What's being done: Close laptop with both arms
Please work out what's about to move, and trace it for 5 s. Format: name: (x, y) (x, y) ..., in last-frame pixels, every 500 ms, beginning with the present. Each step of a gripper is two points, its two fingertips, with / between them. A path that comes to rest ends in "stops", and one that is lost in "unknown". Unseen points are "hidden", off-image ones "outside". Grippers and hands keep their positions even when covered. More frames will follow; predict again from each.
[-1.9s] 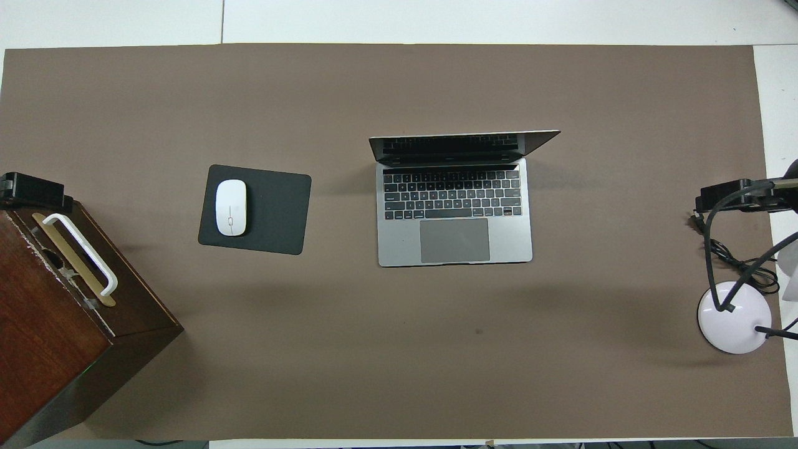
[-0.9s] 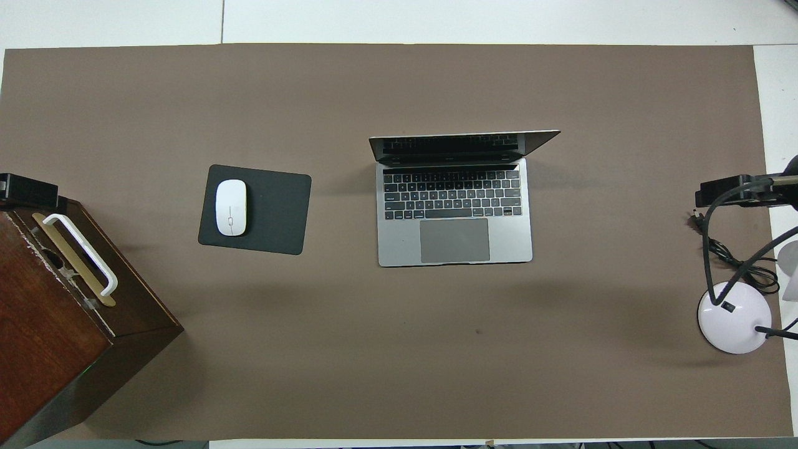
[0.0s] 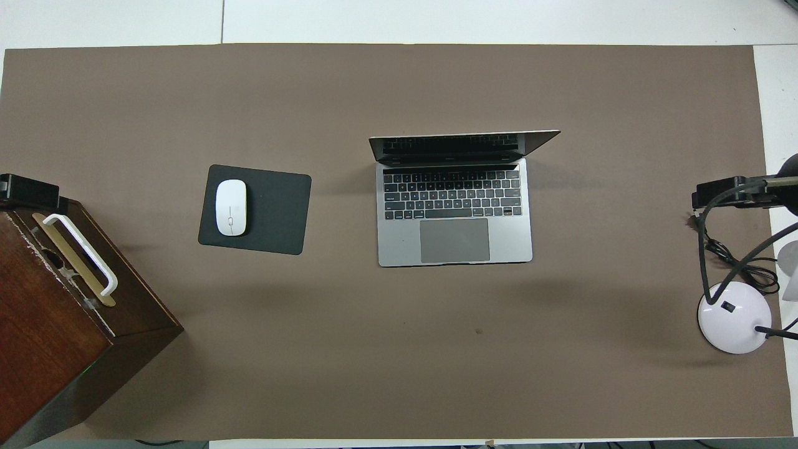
robot's left gripper: (58, 205)/outside (57, 207)/(6, 211) (36, 204)/(35, 204) (32, 188)/(31, 188) (32, 166)/(32, 166) (81, 166)/(81, 166) (168, 186)/(167, 186) (226, 215)/(226, 215) (280, 235)/(280, 234) (321, 240)/(320, 240) (339, 235)/(338, 235)
robot's right gripper: (763, 199)/(697, 200) (770, 199)/(704, 200) (770, 197)/(704, 197) (768, 177)/(703, 178) (767, 126)/(704, 129) (708, 110)/(649, 110) (668, 107)/(651, 107) (603, 94)/(602, 94) (486, 103)/(485, 103) (479, 90)/(479, 90) (479, 86)/(479, 86)

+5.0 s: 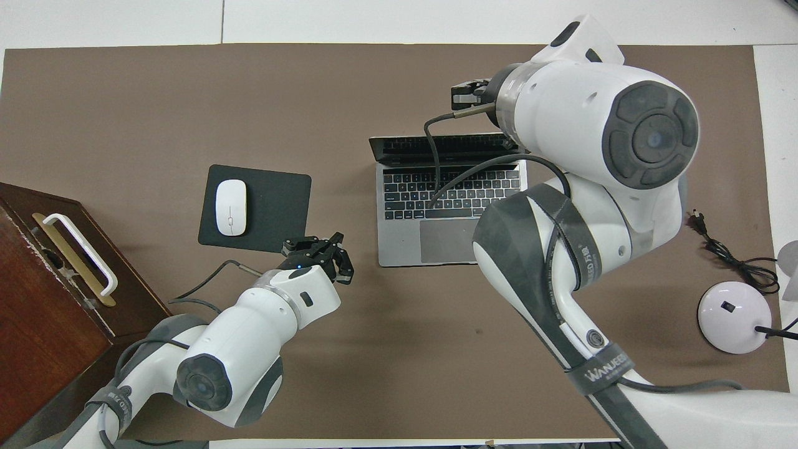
robot's left gripper: (339, 235)/(338, 235) (358, 231)/(357, 231) (372, 226)/(372, 226) (385, 234)/(384, 234) (389, 239)/(389, 239) stops
robot's right gripper: (479, 86)/(479, 86) (485, 96)/(485, 96) (492, 91)/(491, 91) (491, 87)/(491, 87) (489, 97)/(489, 97) (486, 123)/(485, 123) (485, 147)/(485, 147) (479, 178)/(479, 178) (473, 197)/(473, 197) (470, 205)/(470, 205) (470, 206)/(469, 206)

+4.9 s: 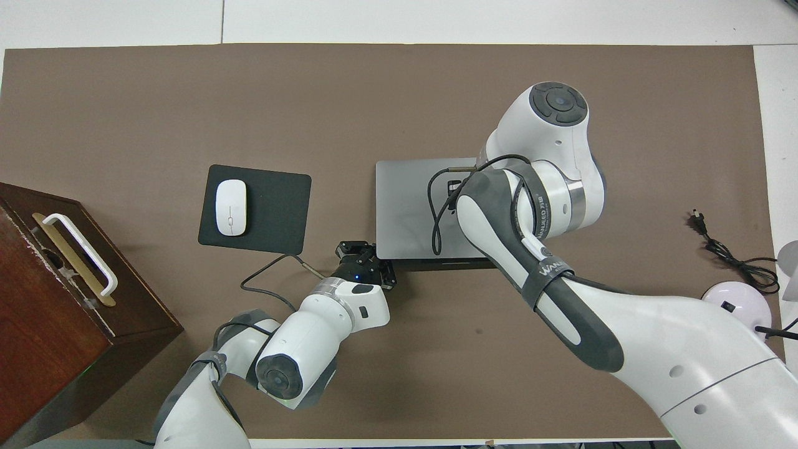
robot's left gripper: (384, 242)/(383, 241) (384, 242)/(383, 241) (383, 242)/(383, 241) (383, 241)/(383, 241) (381, 242)/(380, 241) (375, 248)/(375, 248) (339, 262)/(339, 262) (260, 269)/(259, 269) (142, 263)/(141, 263) (34, 253)/(29, 252) (31, 221)/outside
robot's right gripper: (470, 206)/(469, 206) (473, 207)/(473, 207) (492, 196)/(492, 196) (572, 155)/(571, 155) (682, 154)/(655, 158) (759, 164)/(692, 169) (773, 171)/(706, 173) stops

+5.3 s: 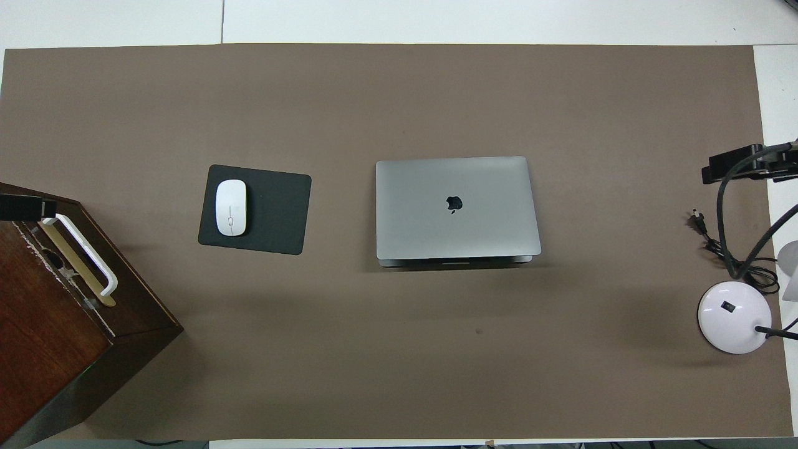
robot's left gripper: (46, 207)/outside (58, 206)/outside (59, 205)/outside (66, 201)/(1, 208) (67, 205)/(2, 211) (61, 207)/outside (66, 228)/outside stops
robot's right gripper: (774, 173)/(708, 175) (777, 173)/(710, 175) (777, 174)/(710, 175) (777, 174)/(711, 175) (777, 174)/(711, 175) (773, 183)/(707, 185) (768, 212)/(703, 214) (760, 232)/(696, 236) (753, 216)/(689, 221) (759, 205)/(695, 209) (761, 206)/(697, 209)

